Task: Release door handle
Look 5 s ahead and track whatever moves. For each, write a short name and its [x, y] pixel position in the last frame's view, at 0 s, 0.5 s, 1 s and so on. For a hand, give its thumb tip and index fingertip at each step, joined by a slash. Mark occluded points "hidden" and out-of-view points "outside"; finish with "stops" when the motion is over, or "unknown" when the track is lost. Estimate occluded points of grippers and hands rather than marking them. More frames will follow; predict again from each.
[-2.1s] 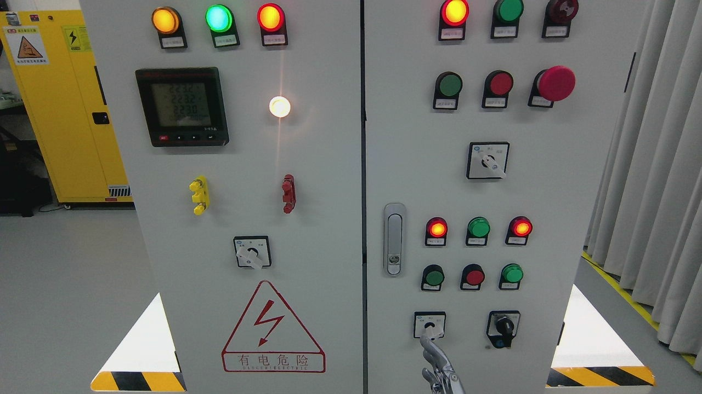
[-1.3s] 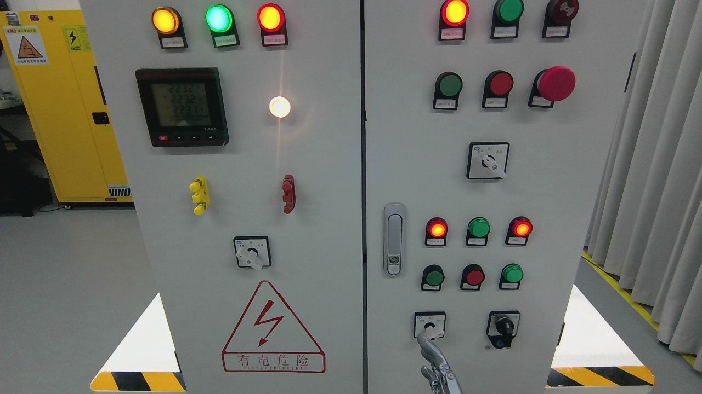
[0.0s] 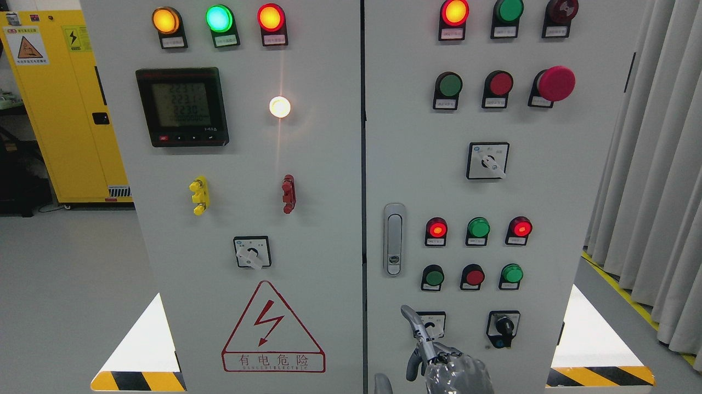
robot hand: [381, 377]/[404, 309] [383, 345]/[403, 282] [381, 330]/[398, 269] [380, 322]/[395, 261] [380, 318]/[394, 258] [380, 318]/[394, 257] [379, 319]/[393, 258] [379, 322]/[394, 259] [380, 325]/[394, 262] stops

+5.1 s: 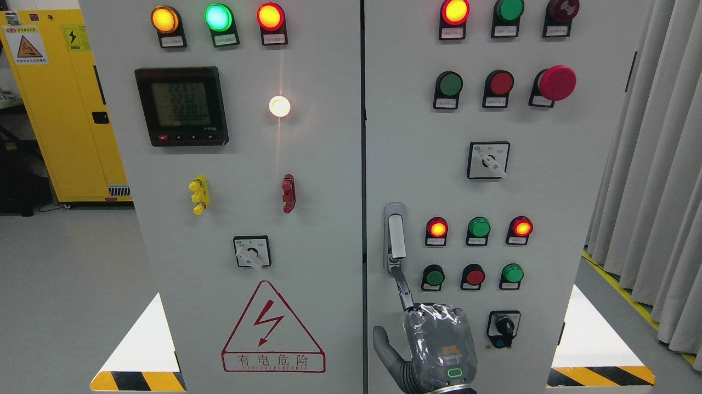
robot hand: [378, 328]/[395, 267] [378, 322]/[394, 265] [383, 315]/[395, 287] [377, 306]/[401, 298] [369, 296]/[409, 301] [375, 277]/[416, 288] [379, 263]/[418, 275] [381, 257]/[418, 271] [384, 253]/[419, 269] [386, 251]/[420, 270] [389, 250]/[422, 270]

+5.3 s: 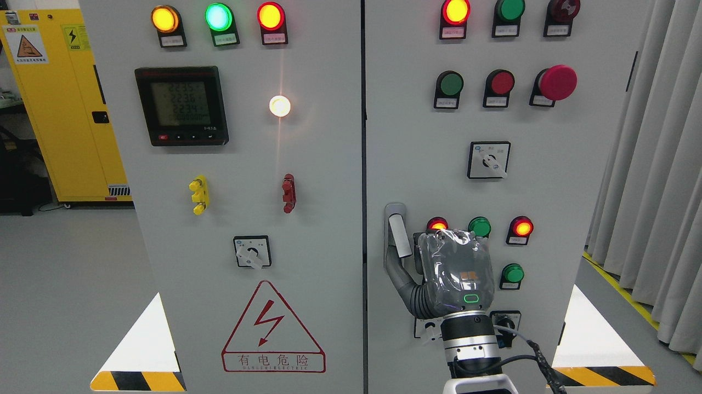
robot hand: [391, 248]/[422, 270] [392, 249]/[424, 271] [393, 250]/[426, 271] [394, 251]/[428, 271] [397, 252]/[431, 271] [399, 253]/[434, 271] [401, 253]/[436, 271] [404, 253]/[437, 270] [406, 252]/[438, 270] stops

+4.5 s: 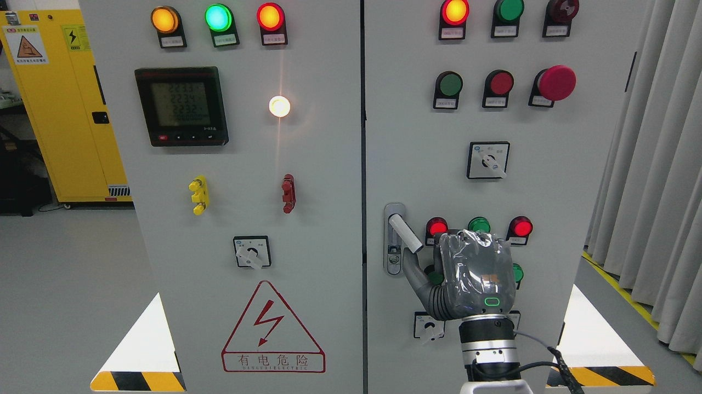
robot hand: [407, 252]/[439, 270] [409, 251]/[441, 270] [412, 249]/[442, 269] [414, 247]/[443, 268] [416, 246]/[444, 267] [417, 244]/[445, 266] [417, 241]/[445, 263] [418, 239]/[445, 260] [419, 238]/[446, 259] [422, 239]/[450, 262] [428, 265]/[452, 278]

